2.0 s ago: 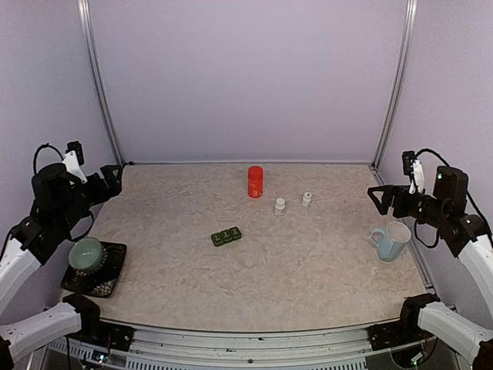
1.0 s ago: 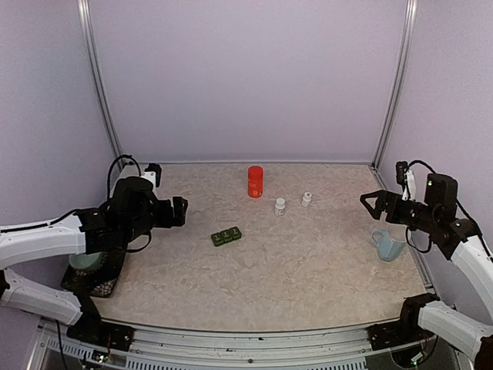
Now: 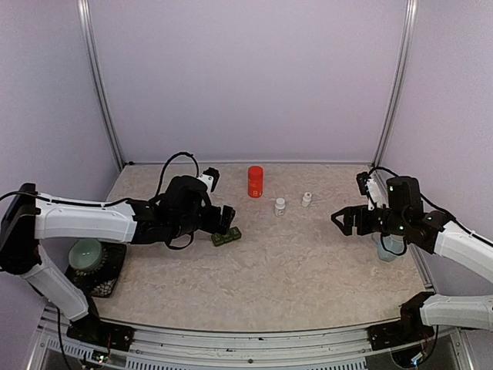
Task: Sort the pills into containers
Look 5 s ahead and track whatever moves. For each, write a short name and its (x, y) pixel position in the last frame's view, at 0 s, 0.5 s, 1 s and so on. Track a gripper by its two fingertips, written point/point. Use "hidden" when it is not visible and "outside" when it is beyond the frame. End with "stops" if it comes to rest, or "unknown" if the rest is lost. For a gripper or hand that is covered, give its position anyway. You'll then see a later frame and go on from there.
green pill organizer: (226, 236) (226, 236) (226, 236) (226, 236) (226, 236) (226, 236) (227, 236) (237, 237) (258, 240) (274, 238) (282, 237)
robot's left gripper: (203, 204)/(234, 213) (203, 204)/(229, 216) (213, 221)/(233, 237) (214, 226)/(230, 240) (214, 231)/(227, 243) (217, 234)/(227, 244) (220, 237)/(226, 244) (228, 238)/(234, 246) (247, 240)/(253, 250) (265, 237)/(271, 249) (272, 238)/(279, 250)
robot's right gripper: (332, 217)/(356, 213) (324, 224)/(347, 218) (324, 223)/(347, 217) (323, 224)/(345, 218) (322, 224)/(344, 219) (321, 225)/(343, 220) (320, 226)/(342, 220) (313, 226)/(333, 221) (304, 226)/(318, 226) (295, 236)/(305, 239) (281, 230)/(289, 236)

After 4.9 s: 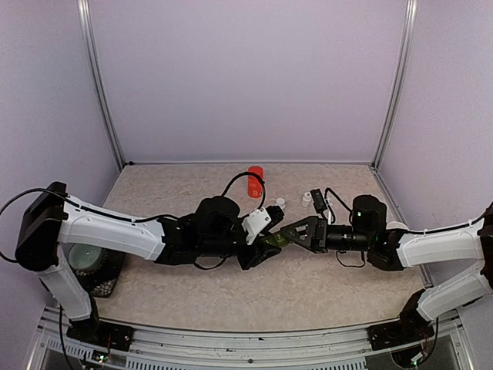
green pill organizer: (281, 237) (286, 234) (290, 233) (290, 232) (290, 233) (290, 234) (293, 231) (296, 229) stops
robot's left gripper: (272, 238)/(279, 250) (278, 238)/(286, 250) (282, 234)/(292, 245) (282, 234)/(292, 245) (283, 235)/(293, 247) (283, 235)/(293, 246) (283, 235)/(293, 246) (273, 224)/(296, 249) (265, 221)/(288, 250) (276, 226)/(294, 256) (281, 222)/(298, 247)
robot's right gripper: (281, 231)/(289, 238) (283, 222)/(290, 231) (279, 221)/(284, 230) (284, 220)/(288, 227) (282, 223)/(286, 229) (282, 223)/(284, 228) (282, 223)/(282, 226) (284, 222)/(286, 224) (290, 215)/(293, 219) (291, 221)/(295, 224) (290, 221)/(293, 224)

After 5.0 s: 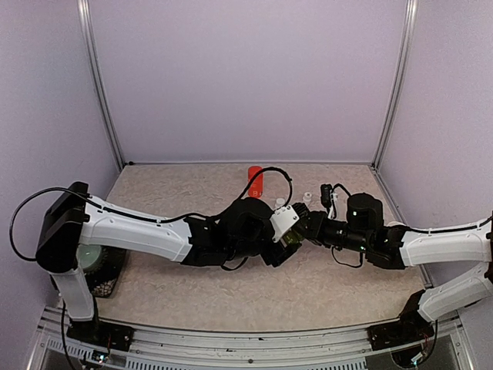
robot's left gripper: (284, 223)/(299, 246) (290, 231)/(298, 245) (289, 233)/(297, 247) (286, 229)/(296, 244) (281, 220)/(301, 248) (280, 226)/(298, 250) (280, 227)/(296, 247) (280, 225)/(297, 245) (280, 225)/(296, 244) (279, 225)/(293, 241) (277, 224)/(291, 240)

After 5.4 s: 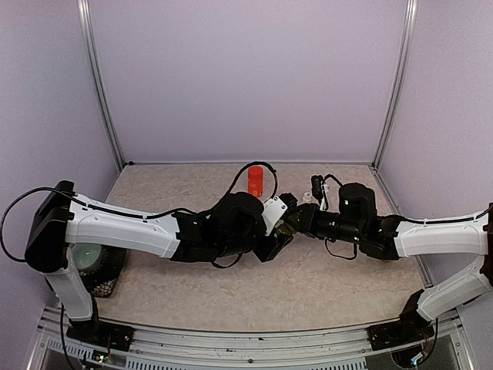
green pill organizer: (292, 224) (304, 233) (312, 231) (317, 228) (318, 225) (320, 218) (320, 217) (319, 218) (318, 219) (317, 221) (315, 227)
robot's left gripper: (276, 222)/(290, 237) (265, 201)/(288, 220) (252, 224)/(280, 240) (275, 218)/(299, 240) (280, 222)/(307, 247) (284, 212)/(311, 234) (286, 211)/(311, 232) (286, 211)/(312, 232) (287, 210)/(313, 232) (287, 208)/(313, 231) (285, 209)/(312, 236)
robot's right gripper: (284, 214)/(288, 217) (298, 228)/(304, 231) (307, 215)/(310, 219) (309, 216)/(309, 220) (312, 210)/(309, 215) (315, 202)/(311, 207) (314, 201)/(310, 207) (312, 202)/(308, 208) (313, 204)/(308, 210) (310, 207)/(306, 213) (308, 214)/(304, 220)

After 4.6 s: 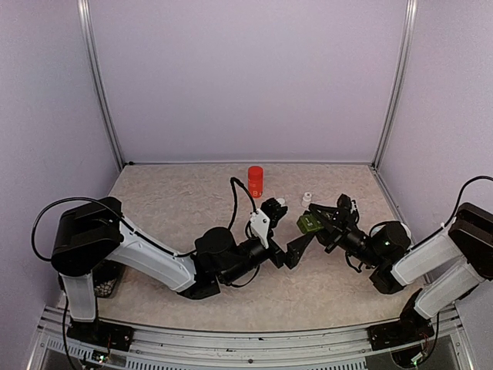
green pill organizer: (316, 221) (315, 229) (317, 229) (318, 230) (318, 239) (318, 249) (318, 241) (319, 233) (324, 223) (332, 211) (332, 203)
robot's left gripper: (286, 208)/(313, 232) (286, 211)/(312, 238) (287, 208)/(314, 238) (288, 210)/(315, 241) (287, 200)/(318, 231) (281, 188)/(315, 217) (286, 210)/(313, 242) (294, 212)/(313, 236) (297, 213)/(317, 239) (296, 220)/(313, 246) (298, 199)/(293, 218)
robot's right gripper: (309, 208)/(305, 214) (308, 216)/(305, 223) (311, 215)/(307, 220) (310, 217)/(307, 223) (311, 228)/(310, 234) (312, 239)/(312, 245) (313, 222)/(311, 228) (312, 218)/(310, 224) (311, 211)/(308, 217) (326, 192)/(323, 196) (327, 185)/(324, 186)

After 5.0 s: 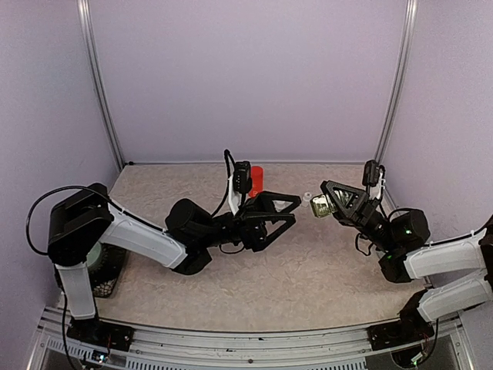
green pill organizer: (332, 203) (336, 184) (333, 187) (333, 187) (335, 190) (334, 192) (340, 192) (338, 195) stops
robot's left gripper: (299, 200)/(293, 219) (312, 209)/(307, 224) (319, 206)/(313, 218) (325, 206)/(320, 217) (322, 208)/(319, 220) (320, 198)/(318, 213) (297, 196)/(304, 209) (315, 194)/(331, 211) (322, 196)/(333, 209) (322, 197)/(328, 203) (319, 195)/(328, 203)
robot's right gripper: (328, 183)/(324, 184) (334, 164)/(331, 162) (328, 168)/(325, 166) (327, 169)/(325, 166) (333, 171)/(332, 168) (326, 177)/(325, 173) (347, 171)/(344, 166) (335, 177)/(332, 174) (333, 176)/(329, 174) stops

